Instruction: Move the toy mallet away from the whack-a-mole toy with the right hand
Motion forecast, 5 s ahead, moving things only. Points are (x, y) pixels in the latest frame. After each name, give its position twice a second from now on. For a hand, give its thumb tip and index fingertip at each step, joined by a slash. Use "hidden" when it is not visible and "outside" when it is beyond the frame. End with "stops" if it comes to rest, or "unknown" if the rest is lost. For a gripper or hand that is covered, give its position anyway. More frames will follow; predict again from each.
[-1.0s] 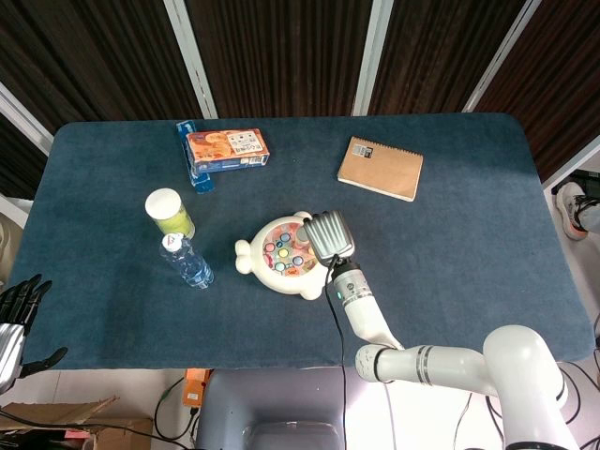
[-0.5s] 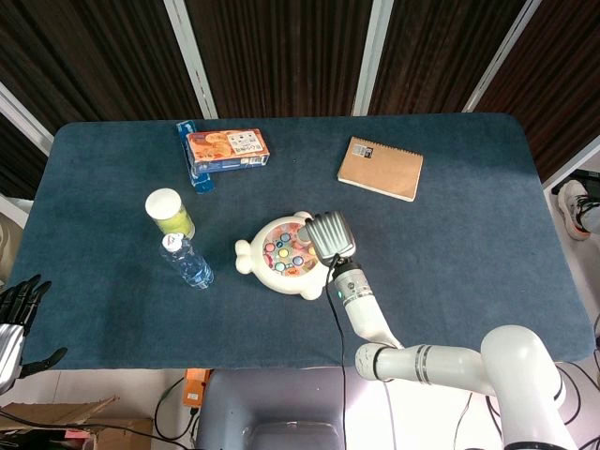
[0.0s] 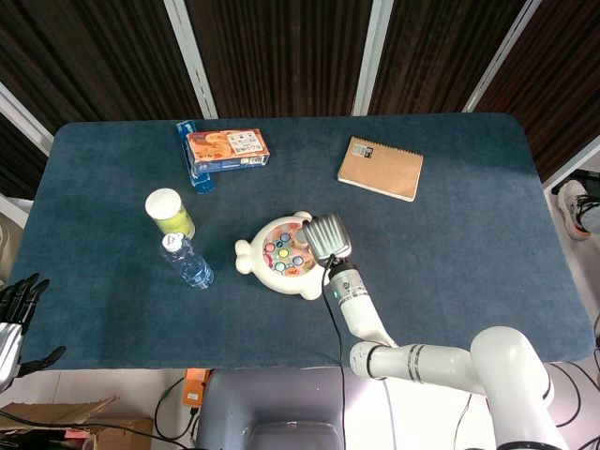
pink and grey toy mallet: (310, 239) (313, 237) (319, 235) (329, 241) (325, 243) (326, 242) (368, 246) (418, 253) (414, 262) (416, 262) (423, 265)
left robot hand: (65, 348)/(49, 280) (65, 348)/(48, 280) (67, 347)/(51, 280) (71, 348)/(57, 281) (69, 347)/(54, 279) (69, 347)/(54, 279) (69, 349)/(54, 281) (73, 348)/(59, 281) stops
right robot hand: (311, 242)/(307, 231) (314, 240)/(310, 229) (321, 238)/(316, 226) (330, 243)/(325, 232) (326, 245)/(322, 233) (328, 244)/(322, 233) (372, 251)/(367, 236) (420, 261)/(419, 244) (416, 270)/(415, 252) (418, 271)/(418, 252) (425, 272)/(422, 252)

